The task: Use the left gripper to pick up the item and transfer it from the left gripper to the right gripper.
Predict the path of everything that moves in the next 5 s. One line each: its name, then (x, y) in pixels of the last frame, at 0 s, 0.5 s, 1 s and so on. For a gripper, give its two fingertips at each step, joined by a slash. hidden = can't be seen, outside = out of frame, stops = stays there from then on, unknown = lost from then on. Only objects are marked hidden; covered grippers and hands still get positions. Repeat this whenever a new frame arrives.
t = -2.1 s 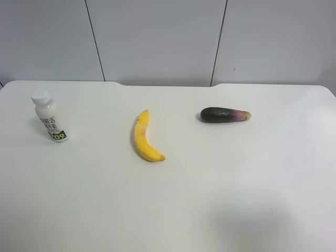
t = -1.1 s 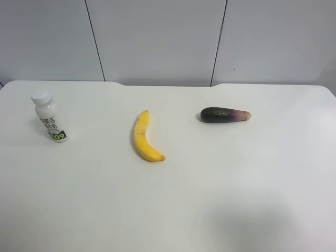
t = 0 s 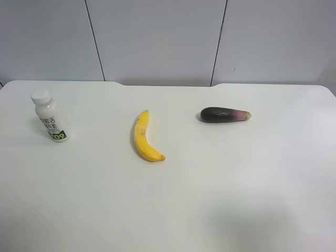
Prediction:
left gripper: outside outside (30, 91)/(0, 92) (45, 99)/(1, 99) (60, 96)/(14, 97) (66, 104)/(23, 103) (67, 110)/(25, 109) (67, 111)/(25, 110) (65, 113)/(28, 112) (63, 115)/(34, 114) (60, 116)/(38, 116)

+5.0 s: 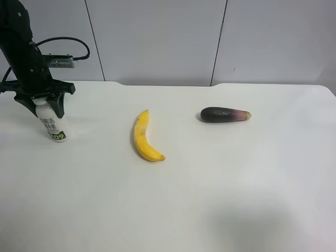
white plastic bottle: (51, 118) (51, 107) (63, 98) (73, 107) (83, 117) (96, 120) (107, 108) (129, 124) stops
left gripper: (60, 117)/(38, 117) (60, 105)/(37, 105) (71, 93)/(48, 98) (79, 99)/(56, 109) (86, 106)/(63, 120) (97, 106)/(74, 124) (107, 93)/(84, 113) (128, 109)/(100, 125) stops
right gripper: outside outside outside outside outside outside outside outside outside (256, 114)/(293, 87) (170, 130)/(197, 92)

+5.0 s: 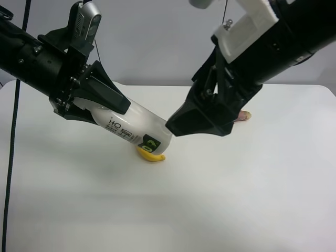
left gripper: (128, 109)/(100, 125) (128, 109)/(100, 125) (128, 109)/(100, 125) (128, 109)/(100, 125) (128, 109)/(100, 125) (128, 108)/(100, 125) (130, 106)/(102, 124) (130, 105)/(102, 124) (130, 105)/(102, 124) (130, 104)/(103, 125) (134, 97)/(109, 130)
right gripper: (170, 130)/(197, 92) (139, 138)/(162, 99) (133, 146)/(155, 105) (126, 153)/(147, 109) (127, 155)/(149, 111) (125, 154)/(147, 111) (125, 152)/(146, 109) (125, 150)/(145, 111) (126, 144)/(144, 114) stops

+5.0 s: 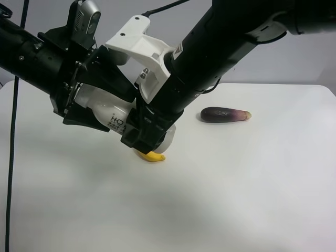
left gripper: (134, 97)/(109, 130) (134, 98)/(108, 129) (124, 82)/(99, 110) (113, 67)/(89, 92) (76, 42)/(60, 76) (50, 23)/(36, 60) outside outside outside outside outside

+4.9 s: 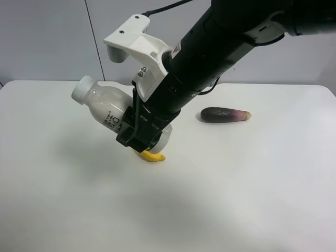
white plastic bottle: (124, 115) (129, 113) (149, 100) (188, 94) (233, 110) (260, 128) (254, 142) (250, 153) (248, 159) stops
right gripper: (121, 143)/(139, 114) (123, 140)/(145, 112) (134, 120)/(163, 96) (174, 113)/(203, 93) (219, 125)/(247, 109) (246, 140)/(272, 127) (241, 153)/(266, 142) (237, 161)/(263, 150) (234, 164)/(267, 152) (237, 154)/(273, 142) (259, 135)/(302, 121)

